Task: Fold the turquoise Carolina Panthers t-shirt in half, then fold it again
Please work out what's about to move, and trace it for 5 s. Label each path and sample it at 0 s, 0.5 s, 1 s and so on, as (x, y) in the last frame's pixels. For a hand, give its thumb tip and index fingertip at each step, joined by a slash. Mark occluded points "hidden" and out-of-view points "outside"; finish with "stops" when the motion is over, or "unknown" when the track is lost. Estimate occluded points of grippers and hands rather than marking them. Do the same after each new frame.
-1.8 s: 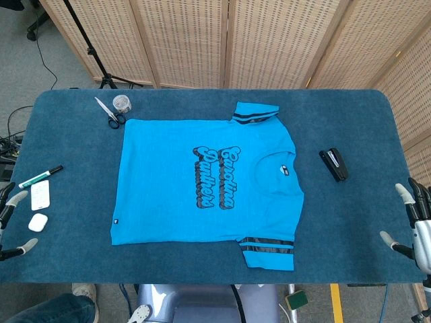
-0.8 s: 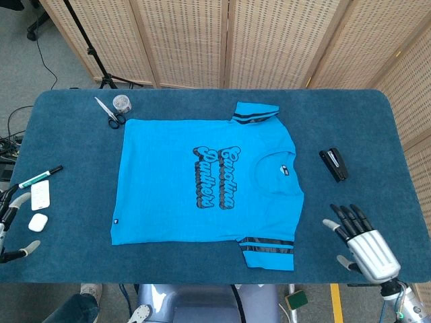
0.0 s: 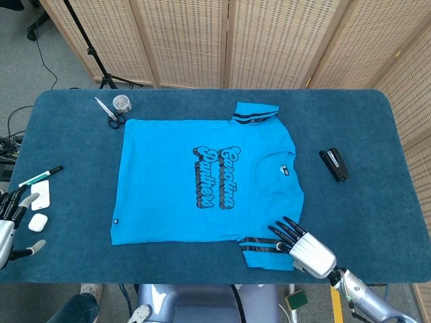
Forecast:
left hand: (45, 241)/(39, 194) (46, 240)/(39, 194) (46, 240)/(40, 193) (46, 240)/(40, 193) (46, 240)/(40, 193) (49, 240)/(45, 194) (66, 247)/(70, 207) (95, 250)/(104, 219) (113, 247)/(122, 222) (120, 245)/(127, 224) (121, 240)/(125, 229)
right hand: (294, 264)/(277, 248) (288, 260)/(272, 246) (283, 257)/(267, 243) (278, 252)/(265, 240) (272, 246)/(266, 242) (272, 247)/(267, 244) (273, 248)/(270, 246) (274, 249)/(272, 247) (276, 247)/(273, 245) stops

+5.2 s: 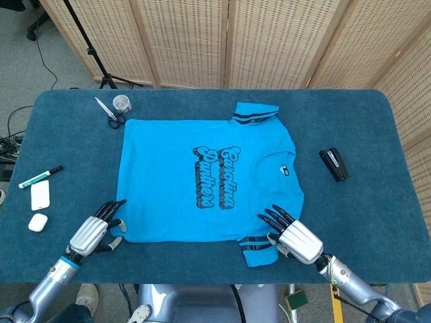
turquoise Carolina Panthers t-shirt: (213, 184) (213, 184) (211, 189) (209, 201) (209, 214) (209, 222) (209, 227) (209, 229) (210, 229) (210, 219) (211, 197)
left hand: (121, 238)/(125, 231) (120, 238)/(122, 234) (117, 249)/(119, 245) (112, 267)/(115, 263) (111, 284)/(115, 280) (112, 294)/(116, 291) (111, 300)/(115, 296) (112, 302)/(116, 299) (113, 289)/(116, 285) (111, 255)/(114, 251) (114, 208)/(116, 203)
right hand: (277, 245)/(274, 243) (276, 248)/(273, 246) (273, 263)/(270, 261) (274, 284)/(271, 282) (277, 303)/(273, 301) (281, 313)/(277, 311) (282, 321)/(278, 320) (283, 322)/(278, 322) (284, 313)/(281, 311) (290, 261)/(285, 258) (288, 199)/(285, 195)

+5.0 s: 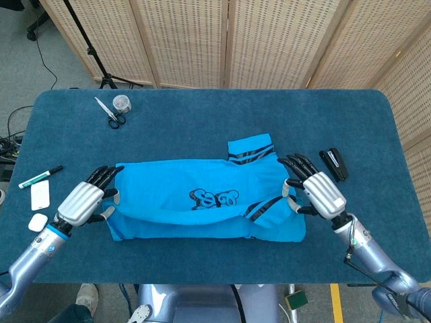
turquoise Carolina Panthers t-shirt: (211, 197) (211, 191) (211, 188) (211, 187) stops
left hand: (114, 208)/(116, 203) (122, 181)/(125, 176) (125, 168)/(128, 164) (124, 168)/(127, 153) (116, 169)/(122, 138) (109, 168)/(114, 135) (106, 171)/(112, 139) (108, 178)/(116, 147) (99, 205)/(112, 174) (97, 194)/(110, 165) (103, 183)/(117, 157)
right hand: (288, 199)/(285, 195) (284, 168)/(281, 163) (281, 153)/(278, 149) (280, 149)/(278, 146) (279, 148)/(276, 144) (278, 145)/(278, 130) (278, 143)/(283, 103) (287, 136)/(294, 95) (295, 163)/(296, 119) (340, 198)/(349, 151) (354, 209)/(368, 162)

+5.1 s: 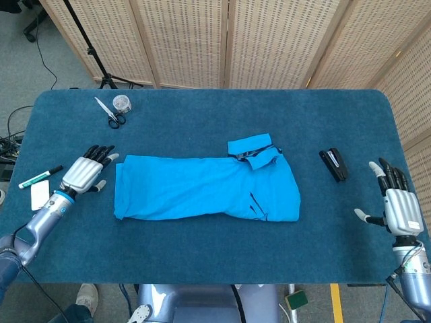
turquoise Carolina Panthers t-shirt: (210, 184) (210, 184) (210, 184) (210, 185) (207, 185) (186, 185) (151, 184) (134, 183) (133, 183) (139, 183) (149, 182)
left hand: (105, 181)/(119, 155) (114, 179)/(128, 156) (120, 177)/(129, 163) (121, 174)/(126, 168) (115, 172)/(119, 168) (86, 172)/(90, 167) (48, 171)/(52, 166) (31, 170)/(34, 166) (37, 168)/(40, 163) (63, 163)/(68, 158) (98, 159)/(104, 153)

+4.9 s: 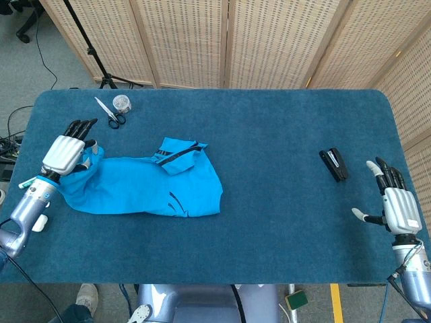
turquoise Carolina Panthers t-shirt: (145, 182) (164, 182) (170, 180) (174, 180) stops
left hand: (90, 159)/(95, 153) (133, 158)/(140, 153) (173, 165)/(180, 160) (191, 176)/(198, 173) (186, 183)/(203, 152) (177, 166)/(195, 131) (186, 166)/(205, 142) (196, 162)/(206, 154) (192, 156)/(199, 152) (181, 148)/(187, 144) (169, 143)/(178, 126)
right hand: (352, 209)/(367, 161) (353, 209)/(368, 161) (353, 209)/(368, 161) (353, 209)/(369, 161) (354, 209)/(369, 161) (354, 209)/(370, 161) (358, 207)/(374, 159) (361, 206)/(379, 158) stops

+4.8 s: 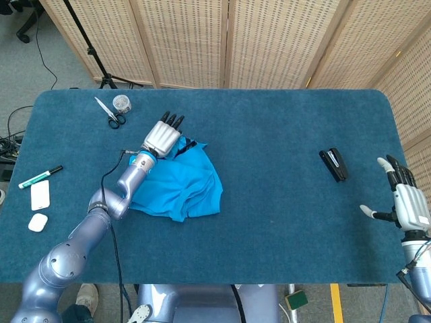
left hand: (173, 143)/(179, 137) (163, 143)/(176, 110) (156, 139)/(168, 100) (161, 174)/(187, 144) (163, 200)/(192, 182) (170, 211)/(197, 201) (179, 217)/(203, 209) (183, 219)/(197, 213) (185, 217)/(193, 211) (186, 211)/(193, 207) (193, 209)/(200, 206)

